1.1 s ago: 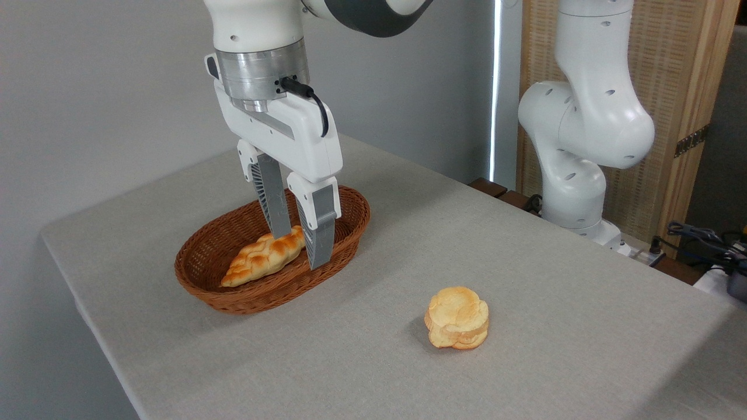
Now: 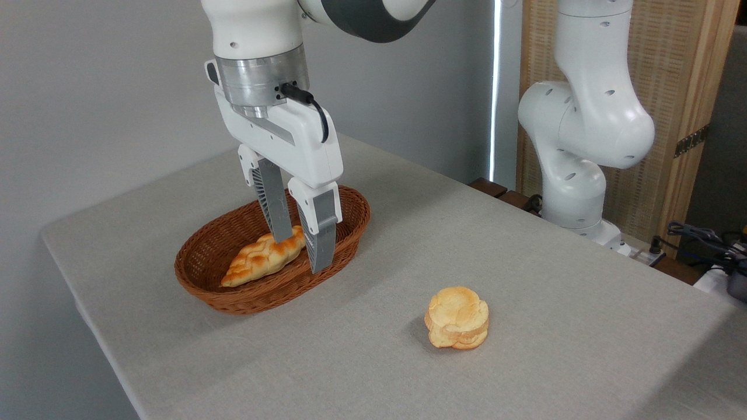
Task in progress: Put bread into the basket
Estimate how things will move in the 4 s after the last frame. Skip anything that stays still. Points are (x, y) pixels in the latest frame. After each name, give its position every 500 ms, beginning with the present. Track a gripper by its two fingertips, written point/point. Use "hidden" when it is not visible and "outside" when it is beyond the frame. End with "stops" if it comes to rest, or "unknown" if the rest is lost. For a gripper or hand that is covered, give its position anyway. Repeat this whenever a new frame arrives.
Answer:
round bread bun: (456, 317) (456, 317) (456, 317) (456, 317) (457, 317) (458, 317) (396, 289) (305, 223) (296, 231)
robot gripper: (282, 239)/(321, 271) (331, 258)/(369, 295) (381, 276)/(417, 320) (430, 296)/(463, 339) (443, 303)/(468, 336) (449, 308)/(463, 330) (385, 278)/(397, 295) (298, 213)/(305, 228) (288, 221)/(300, 236)

